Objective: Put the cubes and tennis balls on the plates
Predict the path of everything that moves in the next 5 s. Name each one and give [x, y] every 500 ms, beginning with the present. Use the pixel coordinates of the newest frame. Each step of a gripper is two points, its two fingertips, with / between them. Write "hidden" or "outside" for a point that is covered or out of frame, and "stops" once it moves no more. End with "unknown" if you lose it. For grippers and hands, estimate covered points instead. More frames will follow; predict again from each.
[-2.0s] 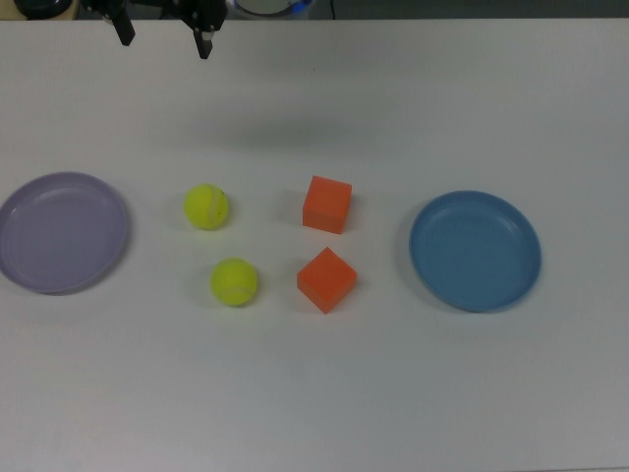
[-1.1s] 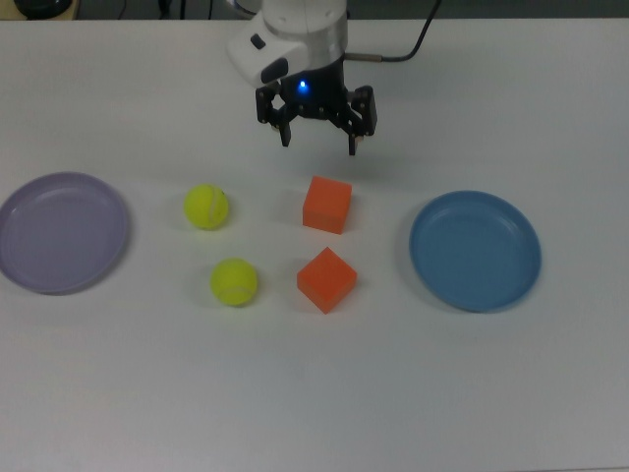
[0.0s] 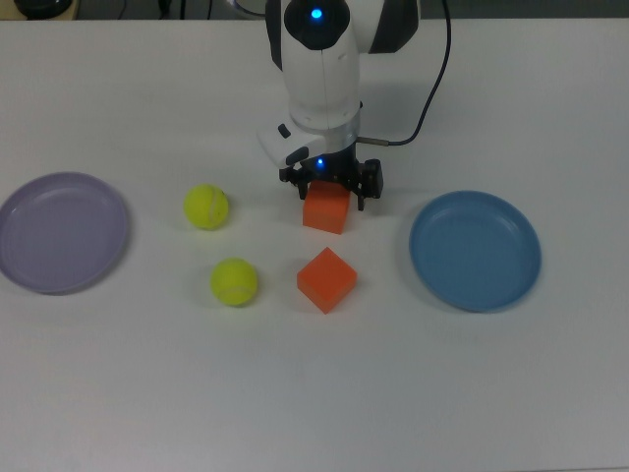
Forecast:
orange cube: [327, 205] [338, 212] [403, 205] [451, 224] [462, 246] stops
gripper: [309, 196]/[362, 206] [324, 206]/[362, 212] [387, 200]/[428, 201] [432, 221]/[473, 222] [447, 238]/[490, 238] [434, 236]/[499, 238] [346, 253]/[410, 267] [306, 254]/[370, 241] [286, 277]/[344, 255] [284, 281]/[338, 255] [293, 284]/[343, 257]

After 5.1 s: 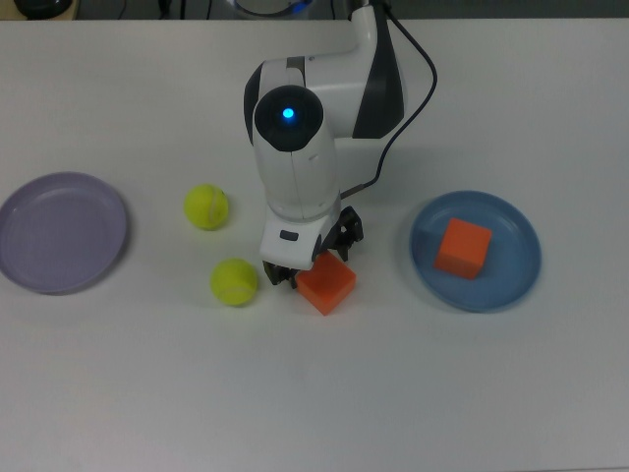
orange cube: [326, 282] [341, 287] [456, 234] [496, 219] [484, 228] stops
gripper: [295, 284]/[344, 258] [313, 287]/[348, 268] [426, 232]/[462, 213] [461, 218]/[495, 202] [454, 225]/[487, 209] [449, 229]/[483, 214] [444, 189]/[504, 166] [270, 153]/[342, 150] [182, 149]/[244, 154] [166, 173]/[223, 180] [173, 199]/[228, 207]

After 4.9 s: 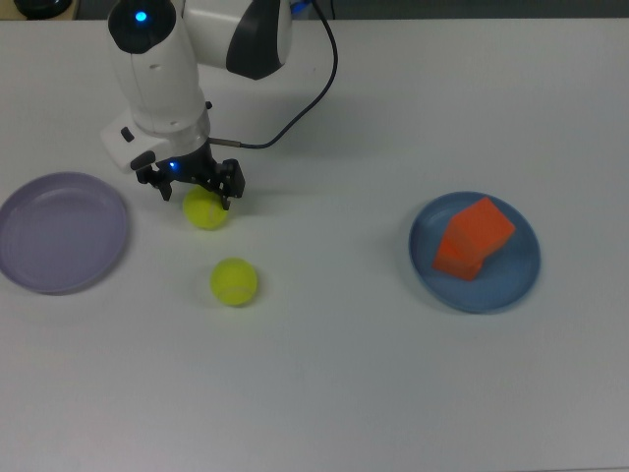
yellow tennis ball: [206, 206] [169, 206] [82, 206] [59, 229] [66, 247] stops
yellow tennis ball: [234, 282] [234, 282] [234, 282] [234, 282] [234, 282] [234, 282] [234, 282] [234, 282] [228, 281] [163, 258] [98, 216]
gripper: [172, 198]/[226, 206] [191, 214]/[229, 220] [56, 199]/[94, 213] [55, 241]/[89, 256] [23, 225]/[76, 243] [145, 245]/[204, 251] [218, 264]/[276, 265] [212, 268]/[270, 271] [213, 283]/[260, 288] [149, 259]/[190, 267] [86, 214]/[124, 227]

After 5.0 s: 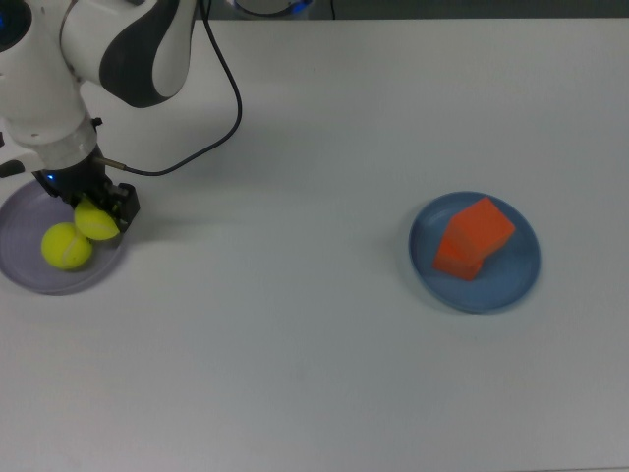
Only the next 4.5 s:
yellow tennis ball: [98, 216] [91, 207] [61, 205] [34, 199] [36, 196] stops
gripper: [88, 215]/[126, 228] [71, 205]/[111, 219] [57, 177]/[111, 193] [131, 149]/[196, 159] [201, 118]/[271, 125] [201, 114]/[271, 120] [200, 112]/[271, 117] [200, 112]/[271, 117] [199, 107]/[271, 112] [199, 105]/[270, 111]

